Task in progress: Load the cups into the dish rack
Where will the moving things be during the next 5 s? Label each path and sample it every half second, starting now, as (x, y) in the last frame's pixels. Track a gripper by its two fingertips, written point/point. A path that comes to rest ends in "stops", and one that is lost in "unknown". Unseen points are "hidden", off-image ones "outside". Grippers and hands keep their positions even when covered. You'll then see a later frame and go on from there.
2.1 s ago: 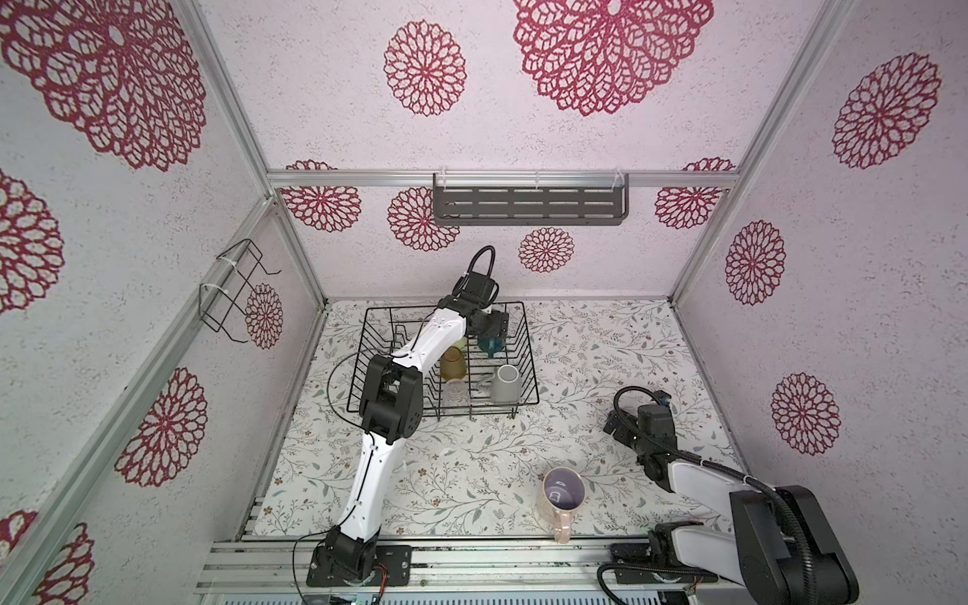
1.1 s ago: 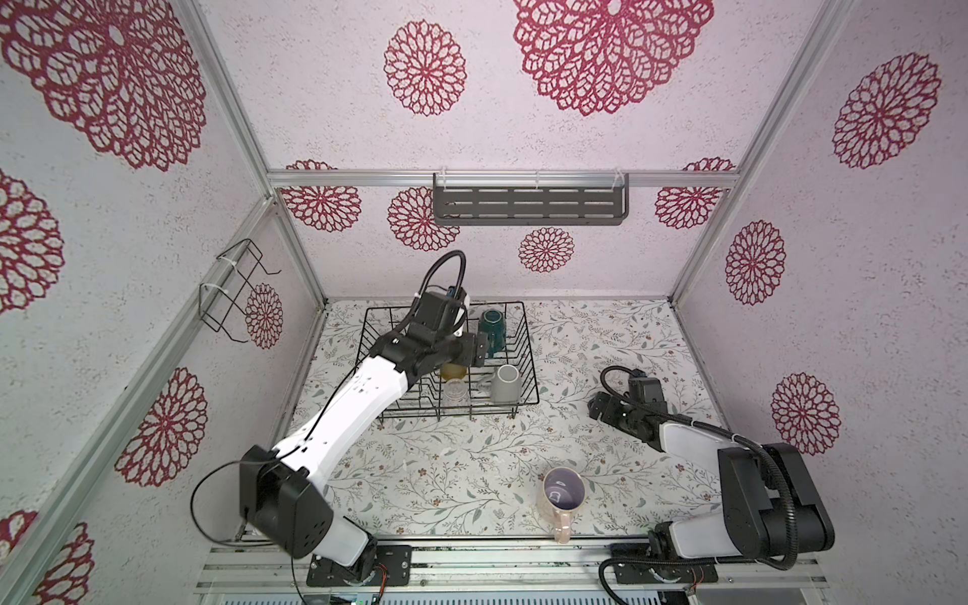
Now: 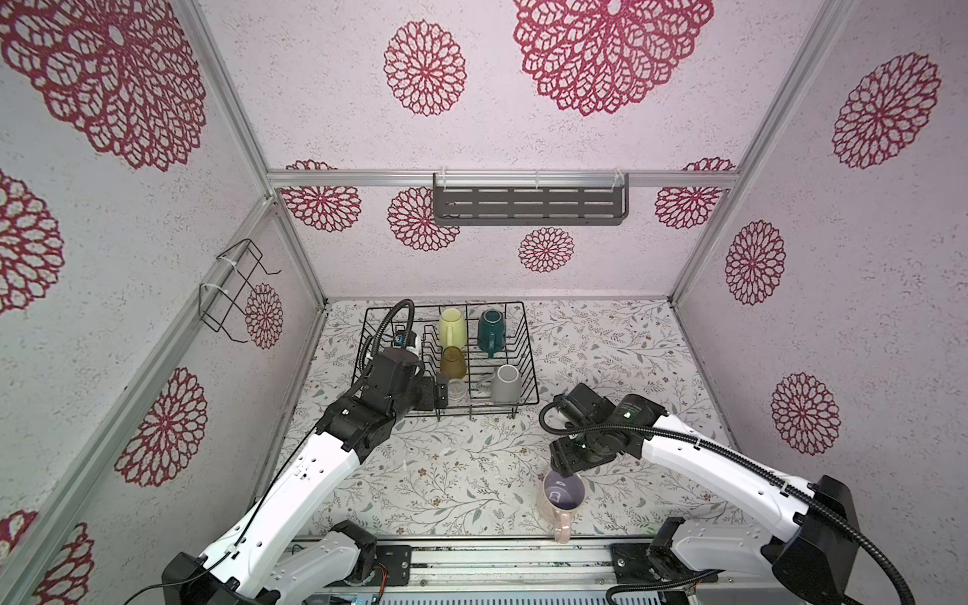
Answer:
pink mug: (563, 498) (562, 497) (561, 496) (554, 471) (546, 446) (540, 427) (532, 421) (525, 418) (524, 418) (520, 418) (514, 413)
left gripper: (445, 404)/(446, 387) (446, 405)/(448, 388) (448, 405)/(449, 389) (466, 402)/(465, 388) (485, 398)/(481, 388) (501, 399)/(495, 388) (511, 401)/(504, 390) (514, 398)/(507, 389) (513, 401)/(506, 391) stops
right gripper: (557, 472)/(569, 473) (561, 480)/(573, 485) (566, 487)/(578, 496) (566, 472)/(573, 471) (566, 458)/(567, 446) (564, 447)/(563, 428) (557, 441)/(557, 422) (551, 438)/(551, 418) (551, 438)/(551, 418) (547, 437)/(546, 417) (541, 429)/(540, 410)

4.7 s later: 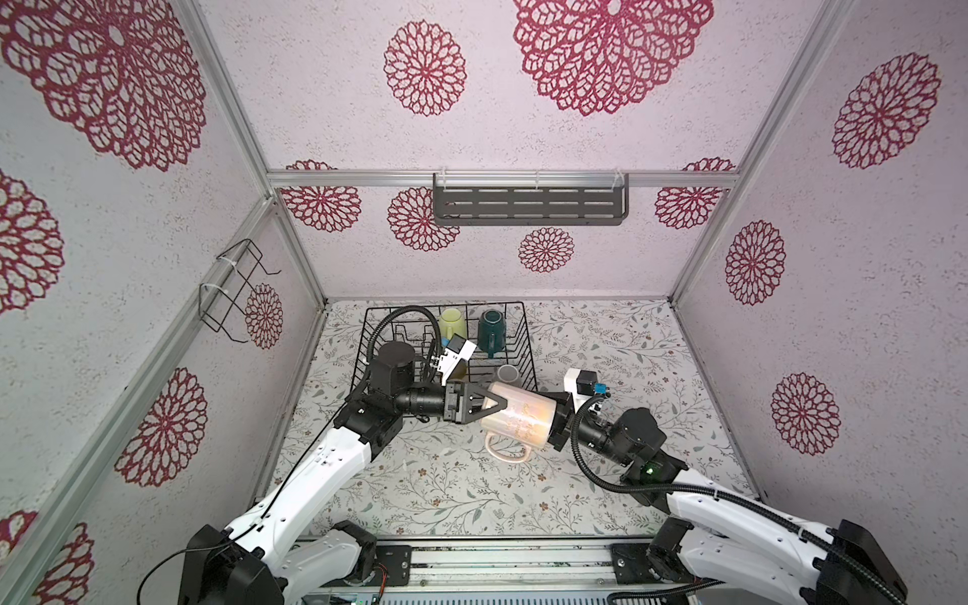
pink mug: (517, 417) (511, 411) (505, 404) (502, 405) (501, 402) (501, 399) (499, 396) (492, 388) (487, 366) (479, 355) (474, 357)
left gripper: (508, 404)/(502, 392) (507, 402)/(501, 390) (507, 401)/(501, 389) (510, 390)/(504, 386) (509, 394)/(503, 387) (508, 396)/(502, 387) (506, 393)/(501, 385) (500, 383)/(495, 375) (496, 360)/(491, 352) (488, 352)/(488, 338) (481, 354)/(491, 340)
right gripper: (544, 436)/(543, 416) (539, 425)/(538, 406) (534, 414)/(532, 396) (529, 416)/(529, 398) (529, 413)/(528, 395) (529, 411)/(528, 393) (528, 403)/(522, 378) (524, 386)/(524, 357) (550, 403)/(550, 371) (572, 430)/(567, 392) (577, 440)/(573, 401)

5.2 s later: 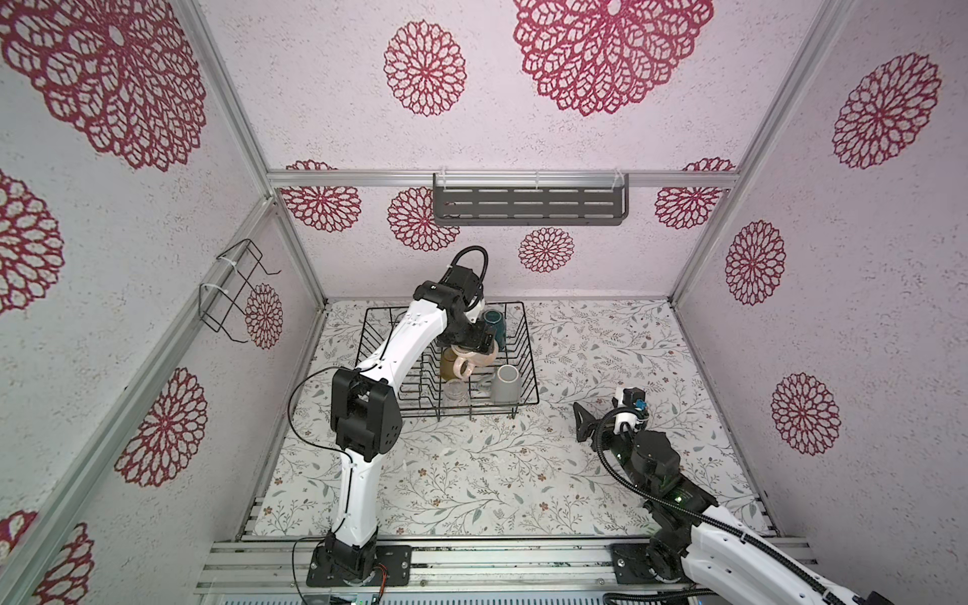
pink mug: (473, 358) (476, 360) (479, 361) (481, 363) (480, 366) (482, 366) (488, 364) (493, 359) stops
left gripper: (479, 354)/(493, 342) (484, 357)/(498, 345) (486, 360)/(501, 348) (487, 361)/(502, 349) (489, 360)/(504, 349) (492, 360)/(507, 348) (499, 358)/(514, 343) (504, 351)/(518, 333) (489, 345)/(495, 324) (441, 376)/(442, 356) (414, 408)/(408, 385)
right gripper: (579, 442)/(575, 402) (578, 443)/(573, 405) (576, 443)/(572, 405) (575, 443)/(572, 405) (575, 443)/(572, 405) (575, 443)/(572, 405) (576, 443)/(572, 405) (573, 439)/(569, 403) (556, 415)/(549, 386) (536, 379)/(536, 362) (533, 373)/(533, 360)

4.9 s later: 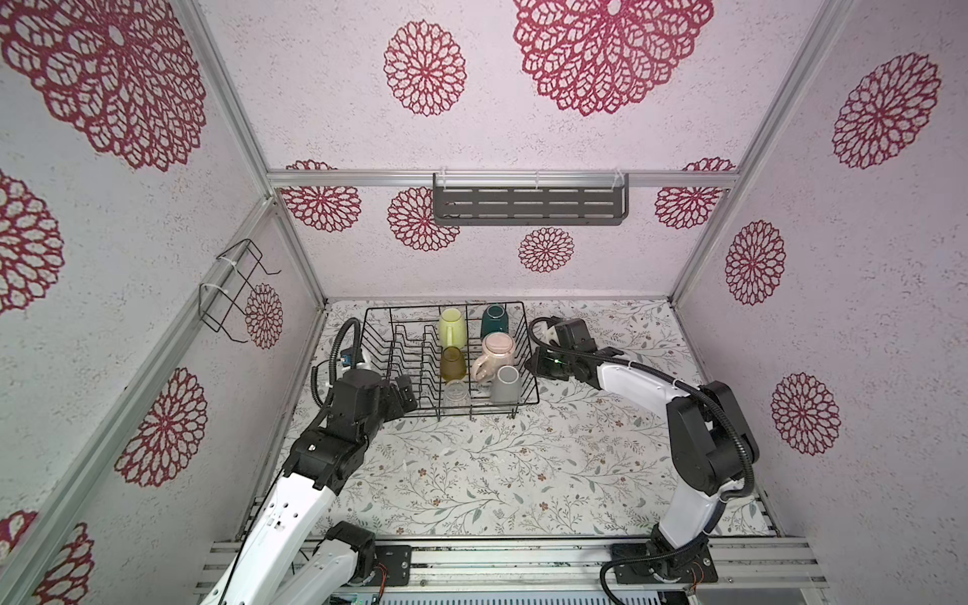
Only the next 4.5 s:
pink mug: (495, 354) (501, 354) (538, 371) (558, 378) stops
black wire dish rack: (445, 360) (451, 360) (489, 375) (507, 380) stops
teal mug: (495, 322) (496, 322) (534, 337) (555, 345) stops
yellow-green mug: (452, 328) (454, 328) (490, 342) (510, 346) stops
amber glass: (452, 363) (457, 365) (493, 380) (511, 384) stops
grey mug: (505, 384) (511, 383) (549, 404) (567, 413) stops
clear glass: (455, 395) (461, 396) (498, 413) (514, 419) stops
left gripper: (414, 407)/(408, 384) (410, 414)/(402, 390) (416, 408)/(405, 383) (397, 398)/(385, 373) (388, 394)/(378, 371) (394, 402)/(387, 376) (392, 397)/(385, 368) (386, 395)/(377, 367) stops
right gripper: (532, 374)/(532, 360) (537, 372)/(537, 358) (578, 392)/(578, 380) (600, 398)/(600, 381) (613, 398)/(614, 371) (624, 420)/(628, 393) (618, 413)/(622, 388) stops

